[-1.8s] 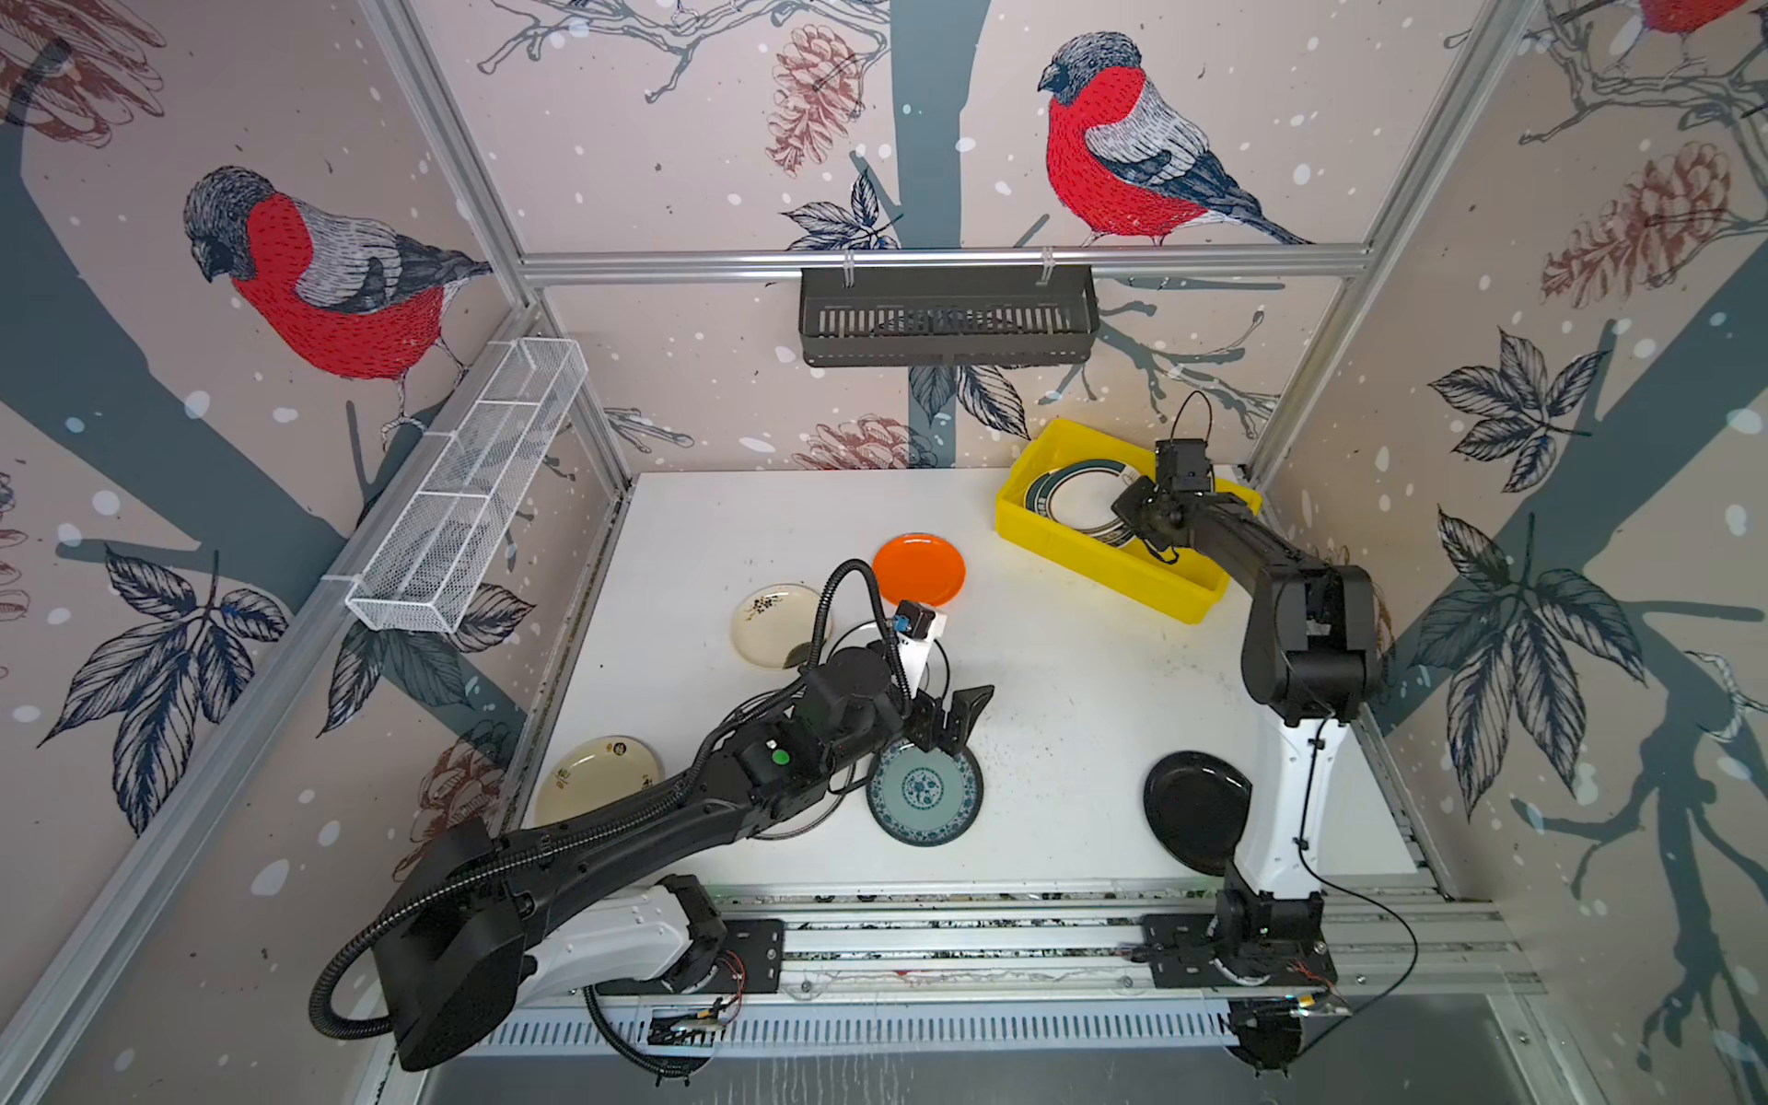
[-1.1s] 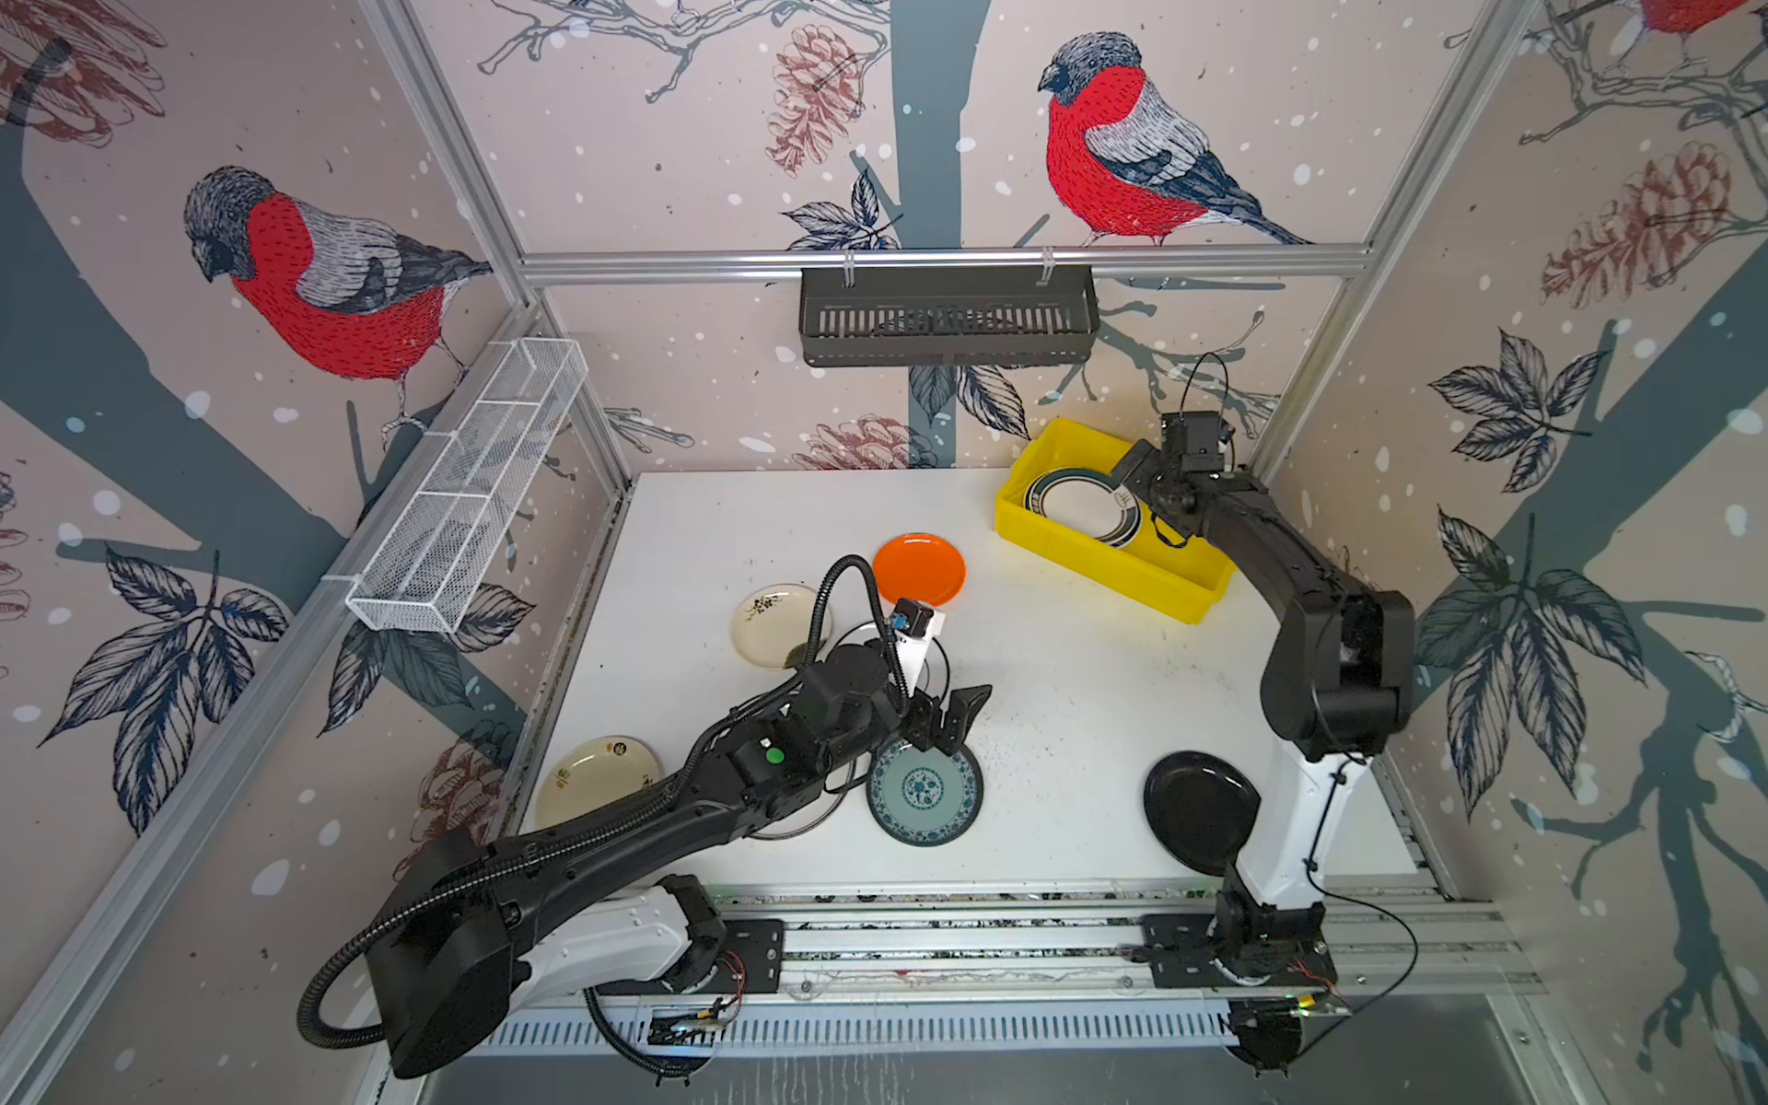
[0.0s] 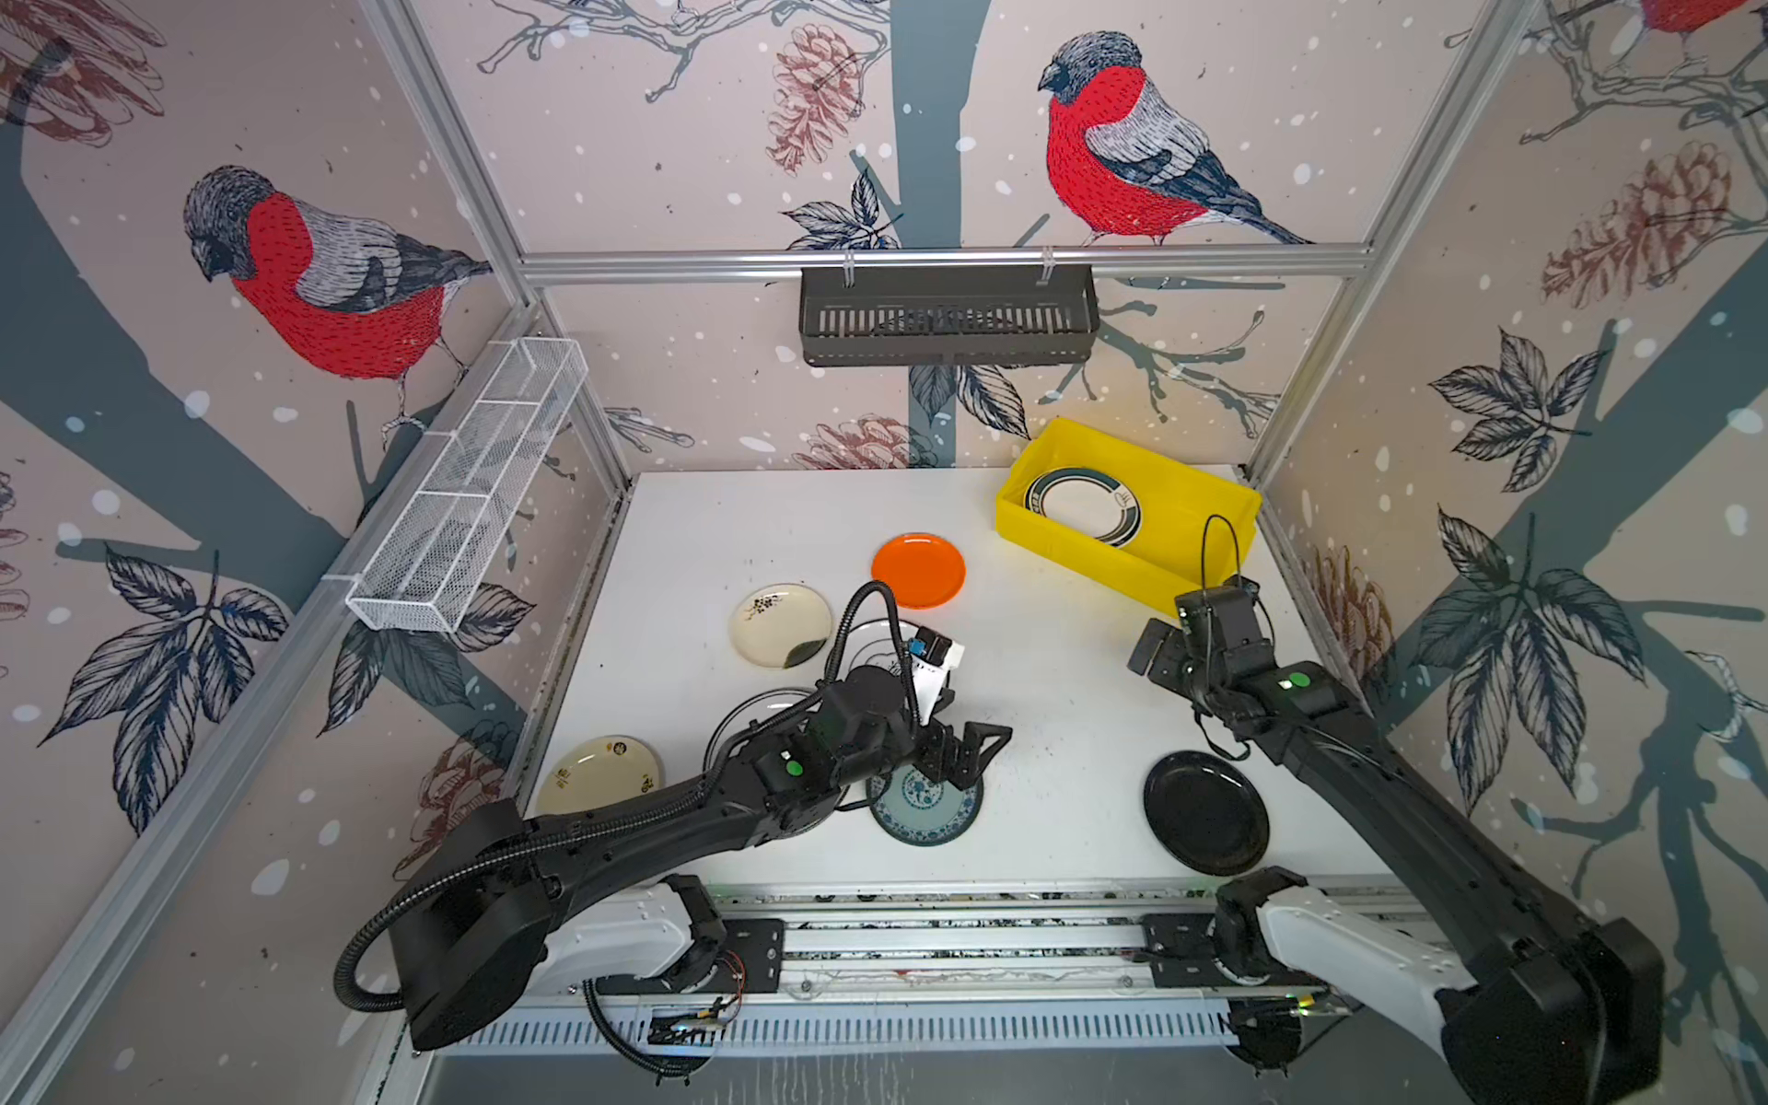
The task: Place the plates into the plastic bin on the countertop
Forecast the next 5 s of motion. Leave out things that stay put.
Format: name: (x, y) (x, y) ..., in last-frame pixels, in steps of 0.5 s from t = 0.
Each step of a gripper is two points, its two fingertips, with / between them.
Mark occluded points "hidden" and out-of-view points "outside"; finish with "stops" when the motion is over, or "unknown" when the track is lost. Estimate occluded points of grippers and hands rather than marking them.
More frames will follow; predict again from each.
black plate: (1205, 812) (1205, 812) (1205, 812) (1197, 806) (1172, 788) (1138, 770) (1116, 760) (1116, 760) (1112, 757) (1094, 746) (1075, 734)
robot's right gripper: (1144, 643)/(1215, 676) (1123, 728)/(1191, 754) (1129, 771)/(1187, 792) (1115, 777)/(1166, 801) (1087, 749)/(1126, 775) (1067, 713)/(1098, 742) (1068, 664)/(1104, 690) (1134, 712)/(1187, 748) (1122, 752)/(1176, 794) (1086, 746)/(1127, 789) (1092, 758)/(1111, 781)

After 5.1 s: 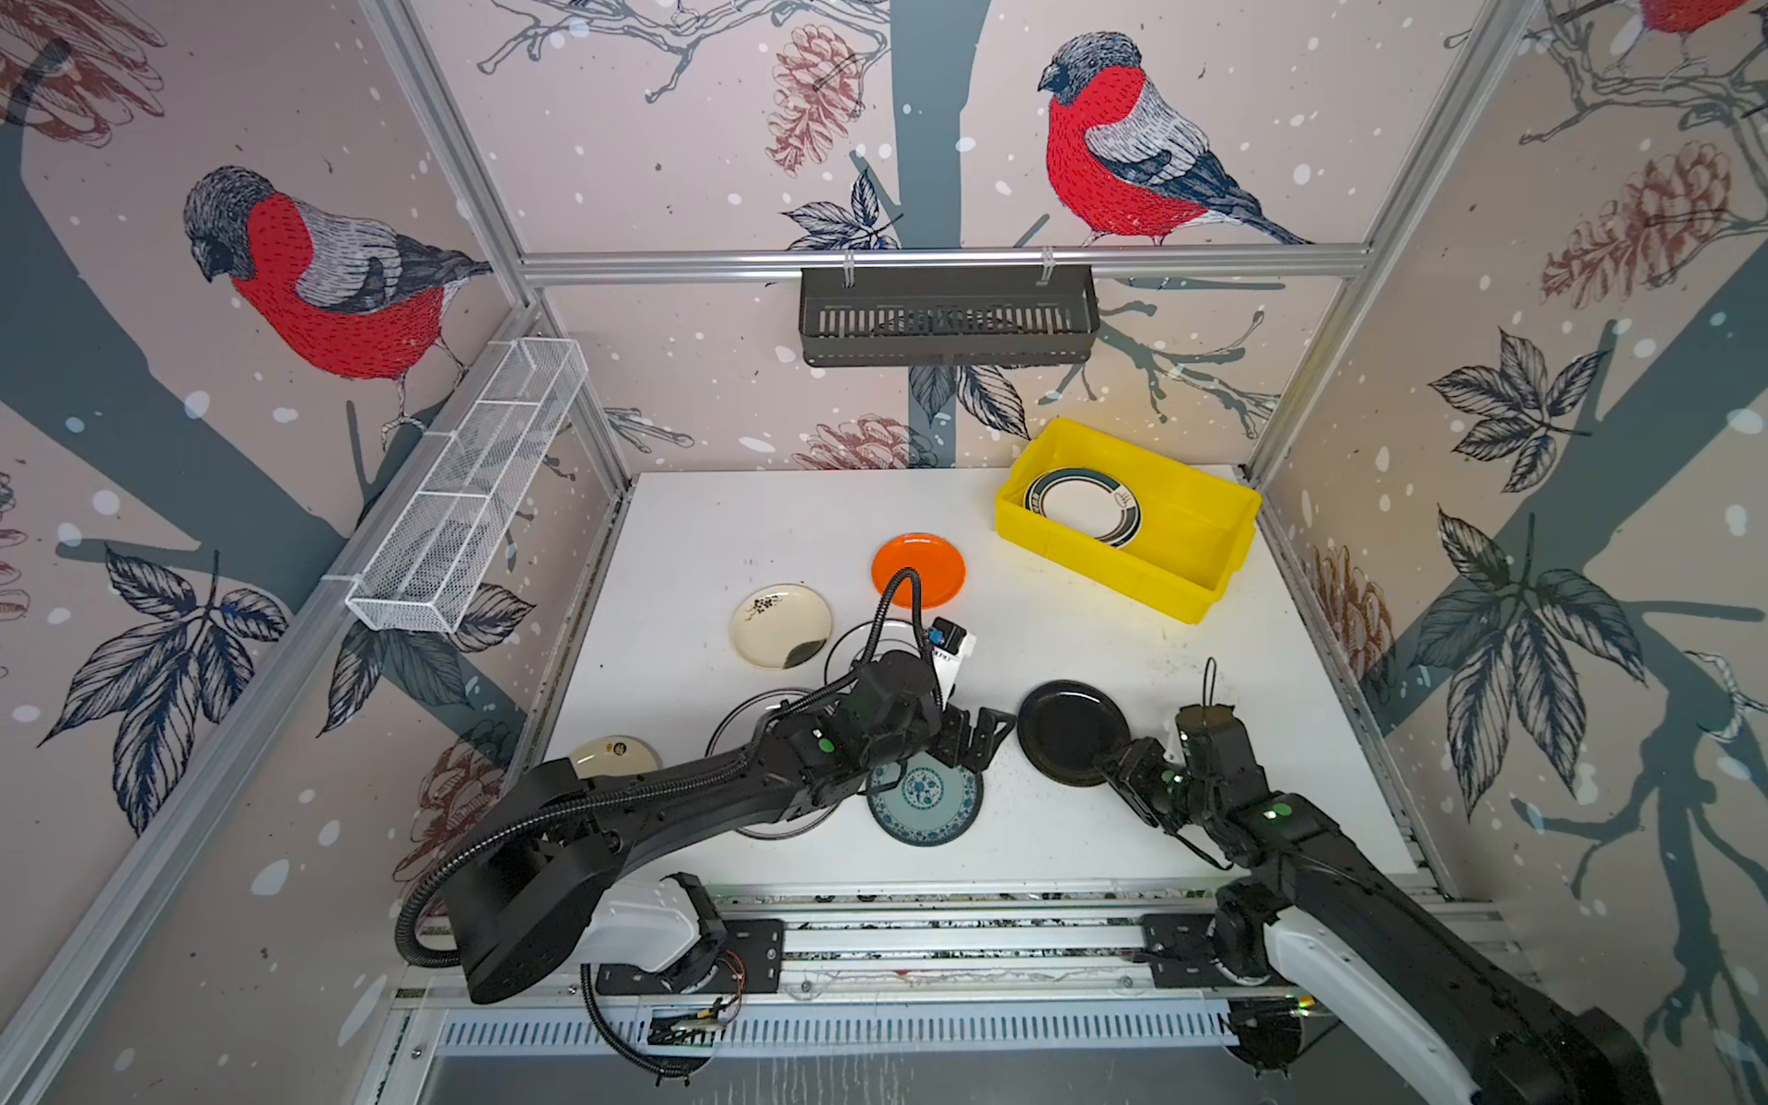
black plate: (1072, 732) (1067, 725) (1065, 723) (1063, 722) (1061, 721) (1050, 718) (1058, 696) (1103, 568) (1119, 467) (1097, 472) (1077, 497)
robot's left gripper: (956, 689)/(1014, 720) (956, 689)/(1014, 720) (955, 689)/(1014, 720) (955, 691)/(1013, 722) (956, 691)/(1014, 722) (955, 690)/(1013, 720) (951, 690)/(1009, 721) (936, 668)/(996, 704) (918, 625)/(985, 664) (913, 612)/(983, 649) (923, 612)/(993, 645)
robot's right gripper: (1095, 759)/(1110, 779) (1102, 759)/(1110, 769) (1105, 760)/(1110, 766) (1099, 753)/(1111, 766) (1096, 753)/(1103, 761) (1096, 744)/(1099, 747) (1102, 720)/(1105, 723) (1153, 605)/(1155, 609) (1170, 475)/(1173, 478) (1130, 500)/(1133, 502) (1095, 492)/(1141, 526)

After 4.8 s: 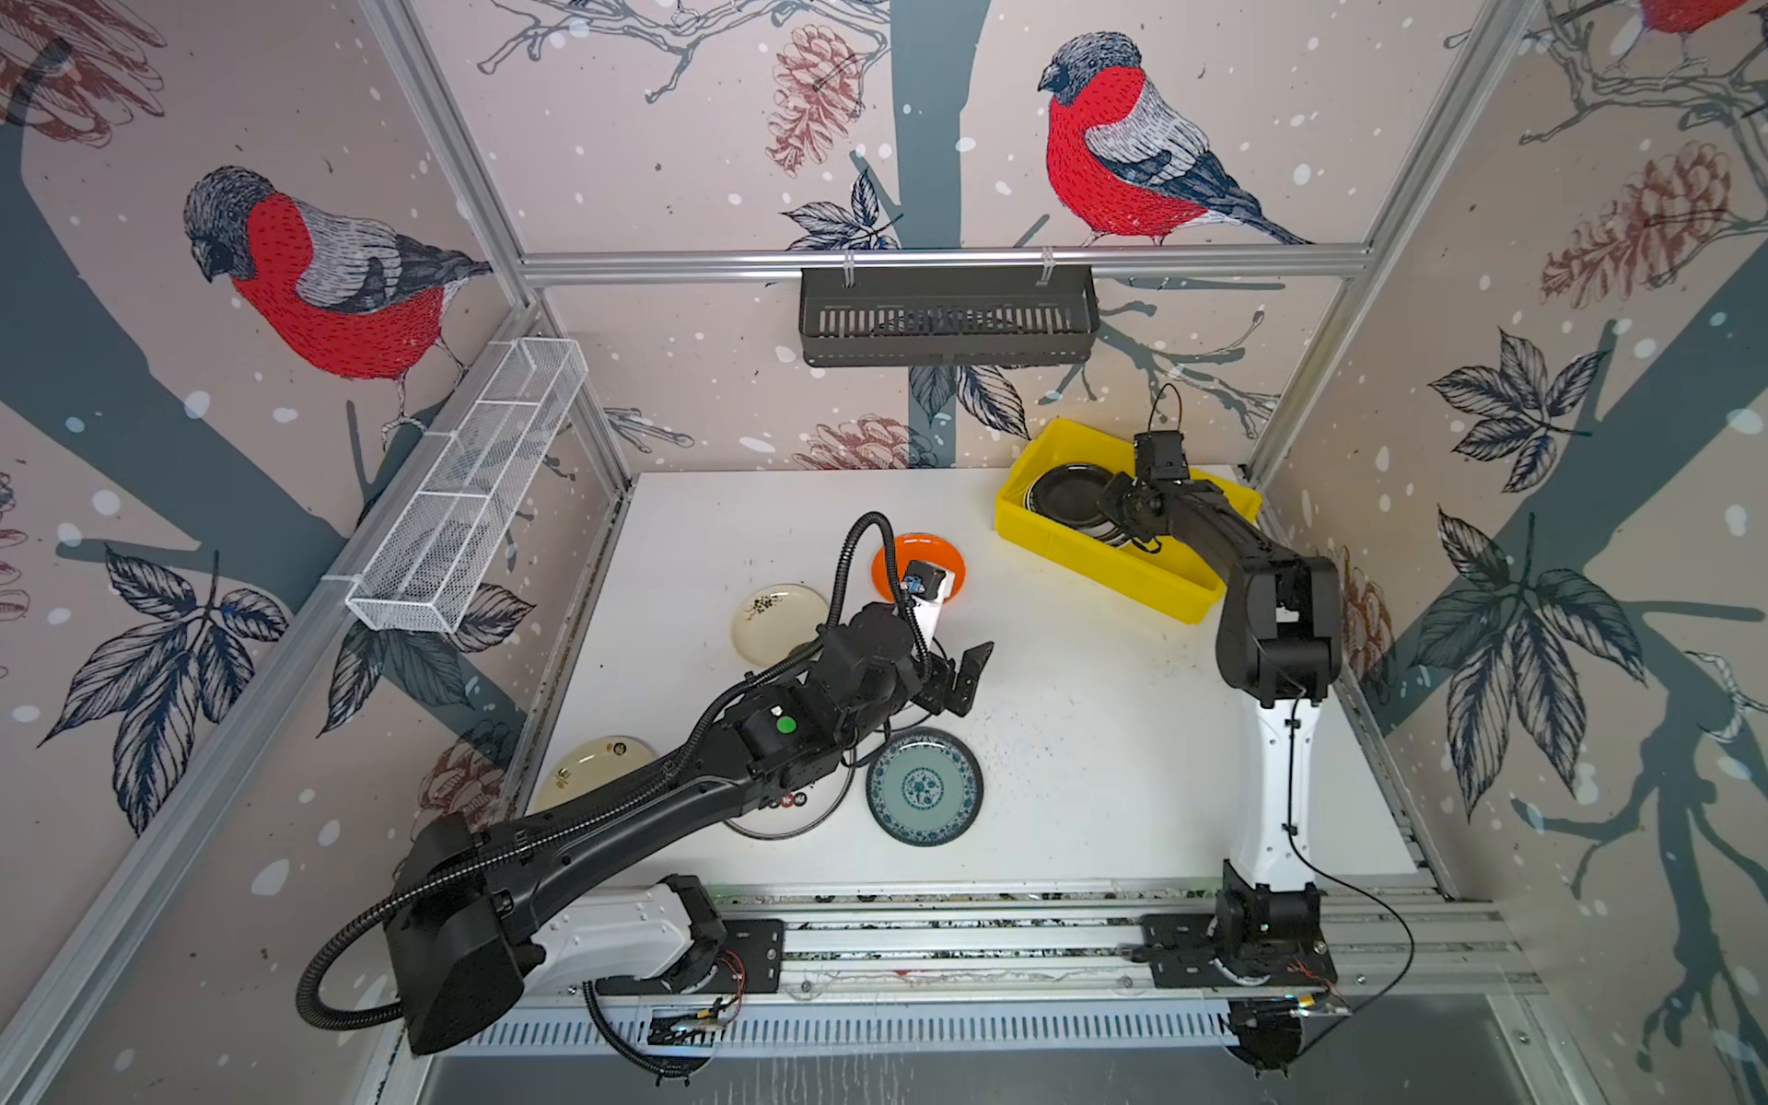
robot's left gripper: (920, 611)/(990, 646) (922, 616)/(992, 646) (881, 650)/(952, 671) (853, 699)/(920, 711) (850, 759)/(908, 760) (849, 784)/(898, 777) (858, 780)/(902, 772) (868, 797)/(914, 791) stops
robot's right gripper: (1104, 504)/(1116, 514) (1121, 497)/(1170, 532) (1109, 540)/(1165, 564) (1030, 665)/(1081, 666) (1005, 761)/(1042, 763) (989, 767)/(1017, 772) (978, 768)/(1000, 773) (978, 771)/(999, 776) (972, 776)/(993, 780) (968, 784)/(985, 787) (964, 783)/(978, 785)

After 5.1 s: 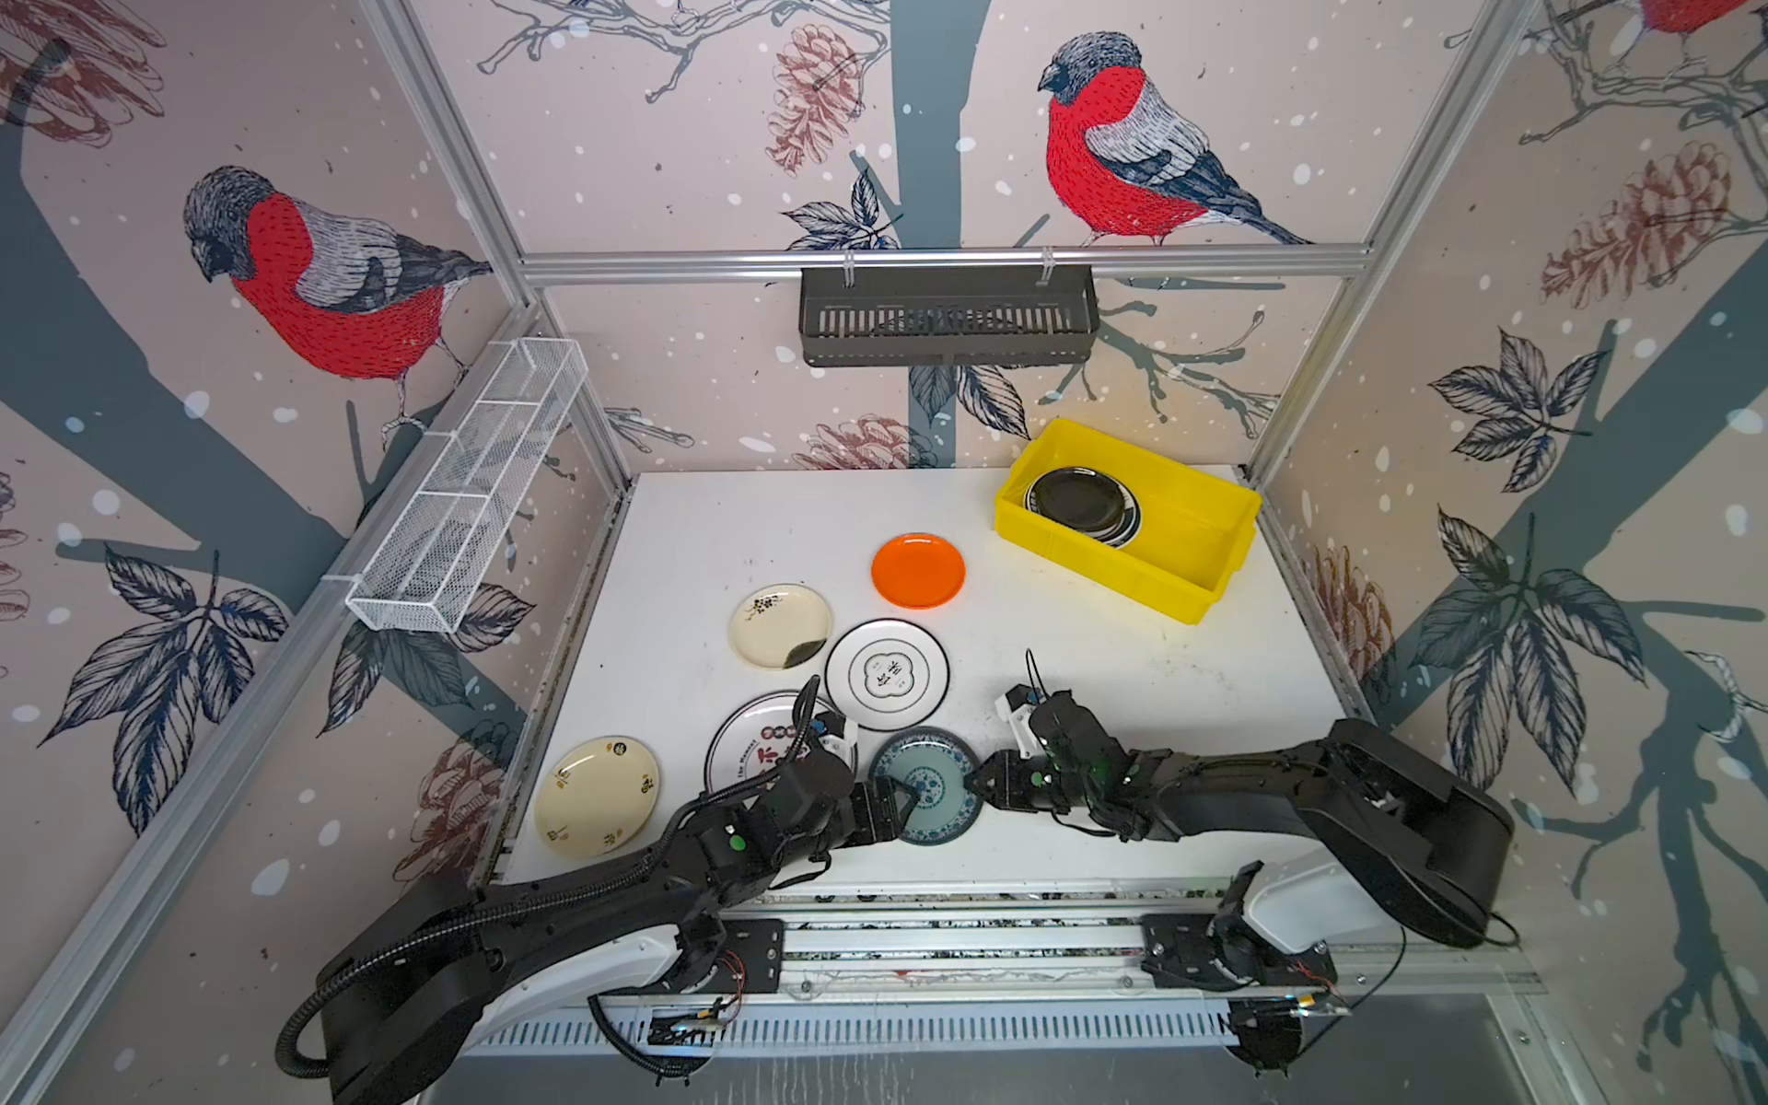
blue patterned plate: (923, 787) (923, 785) (961, 768) (1012, 678) (1055, 573) (1083, 497) (1091, 470) (1077, 493) stops
robot's left gripper: (870, 802)/(917, 795) (867, 799)/(919, 792) (869, 789)/(924, 782) (878, 769)/(933, 765) (884, 691)/(942, 688) (891, 638)/(949, 640) (885, 624)/(939, 625) (884, 622)/(936, 623) (879, 618)/(931, 618) (858, 619)/(913, 619) (835, 630)/(891, 626)
robot's right gripper: (964, 783)/(976, 785) (971, 781)/(974, 782) (1009, 768)/(1012, 769) (1060, 695)/(1062, 697) (1088, 600)/(1090, 603) (1132, 514)/(1133, 517) (1121, 486)/(1123, 489) (1104, 510)/(1112, 519) (1093, 469)/(1139, 506) (1106, 480)/(1151, 517) (1068, 518)/(1111, 544)

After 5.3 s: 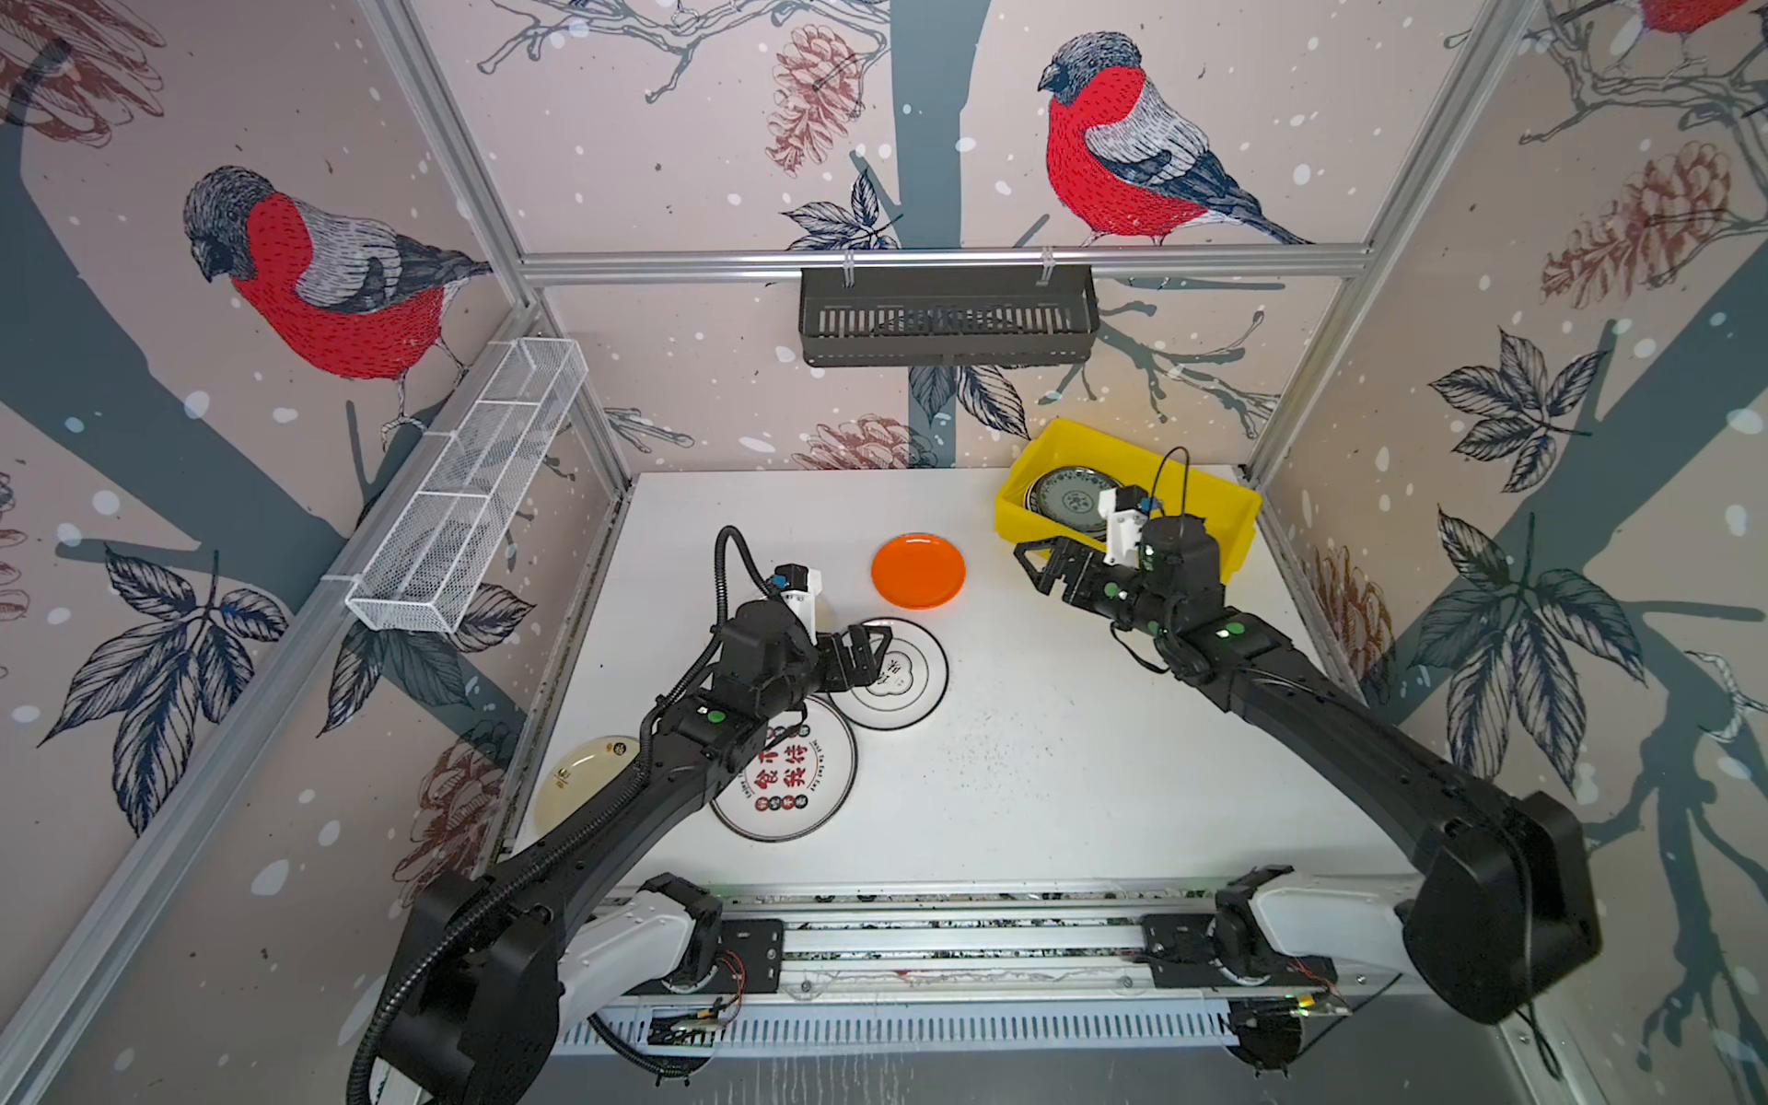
white plate with thin black rim: (887, 674) (887, 674) (887, 674) (887, 674) (887, 674) (887, 670) (919, 654) (953, 627) (1002, 590) (1059, 541) (1083, 499)
robot's right gripper: (1017, 550)/(1063, 568) (937, 625)/(978, 636) (928, 645)/(952, 653) (934, 666)/(951, 671) (932, 672)/(943, 675) (932, 663)/(936, 664) (971, 651)/(974, 653) (1001, 622)/(1004, 624) (1054, 600)/(1057, 601) (1112, 555)/(1115, 557) (1131, 522)/(1133, 525)

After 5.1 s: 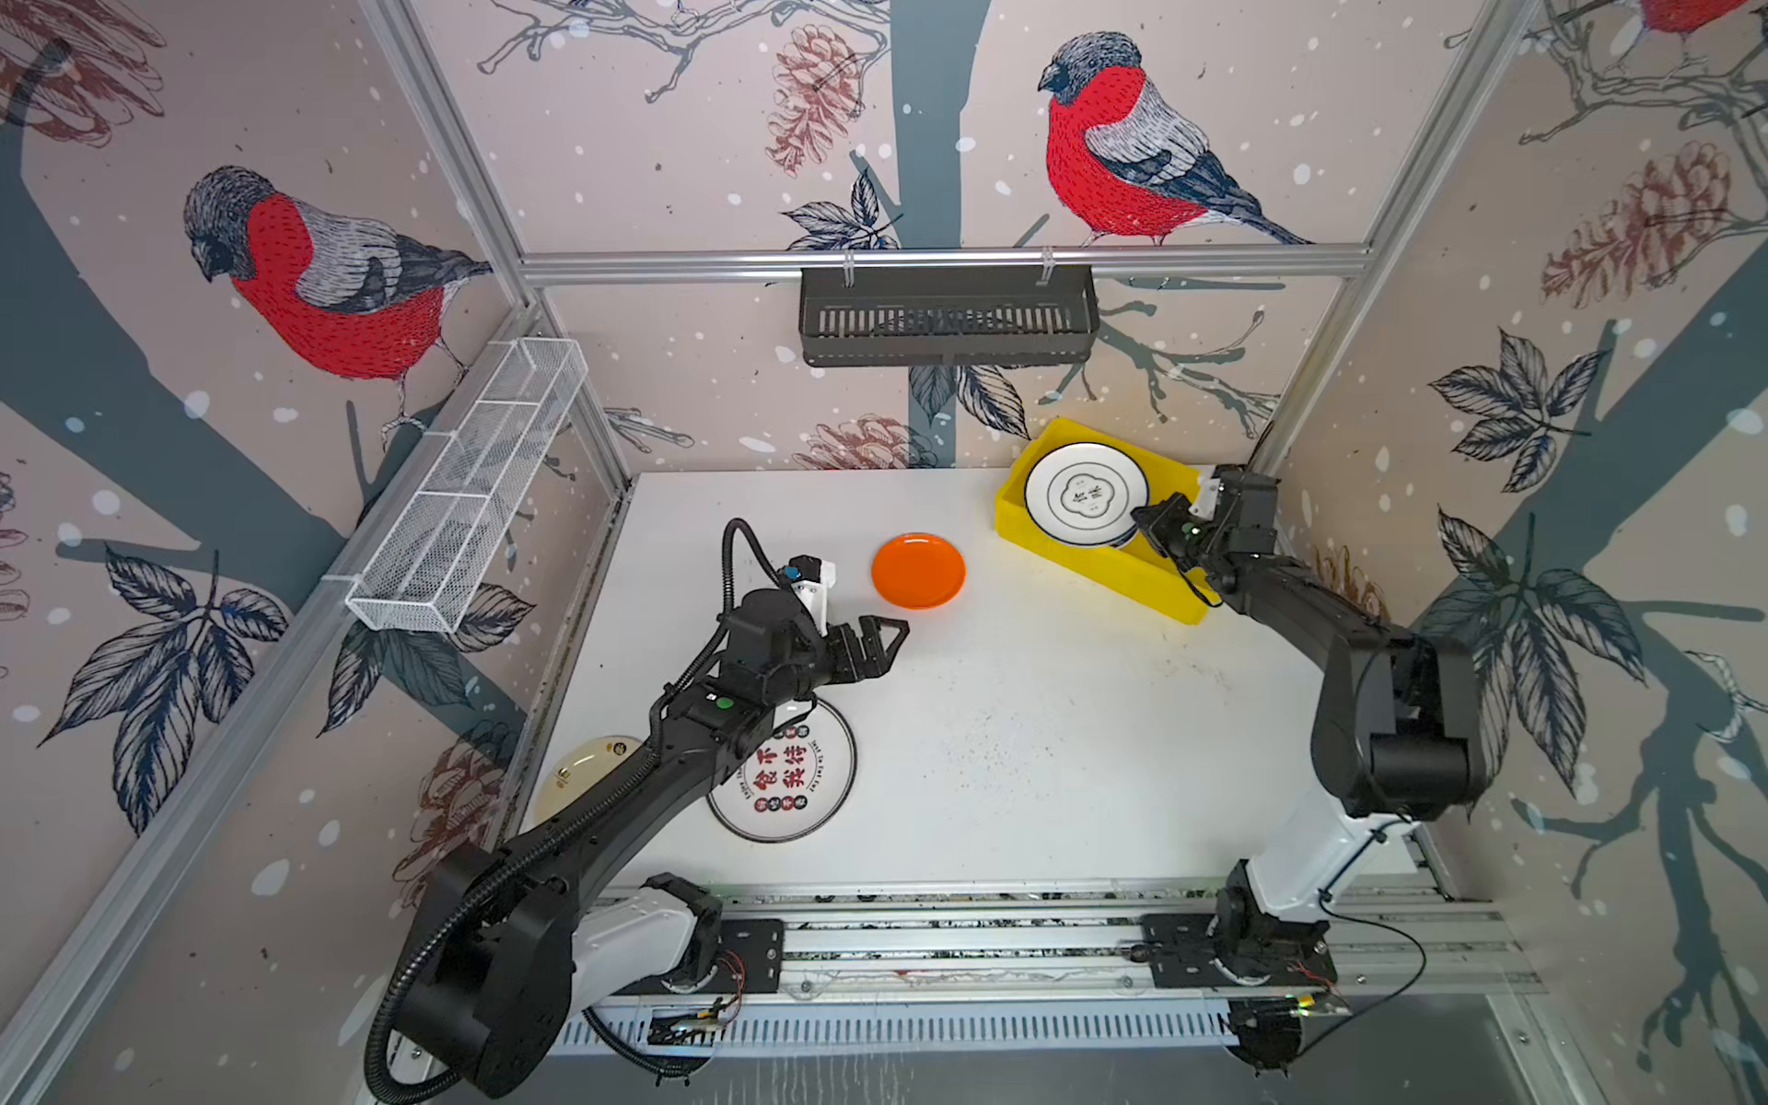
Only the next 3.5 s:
robot's left gripper: (857, 634)/(907, 627) (855, 635)/(906, 630) (851, 636)/(903, 630) (848, 640)/(900, 634) (855, 629)/(906, 624) (879, 641)/(928, 645) (884, 644)/(934, 657) (855, 645)/(911, 657)
robot's right gripper: (1134, 511)/(1136, 513) (1130, 498)/(1132, 501) (1118, 503)/(1133, 524) (1098, 474)/(1133, 505) (1077, 519)/(1120, 541) (1019, 596)/(1055, 612) (959, 565)/(985, 578) (943, 564)/(973, 577)

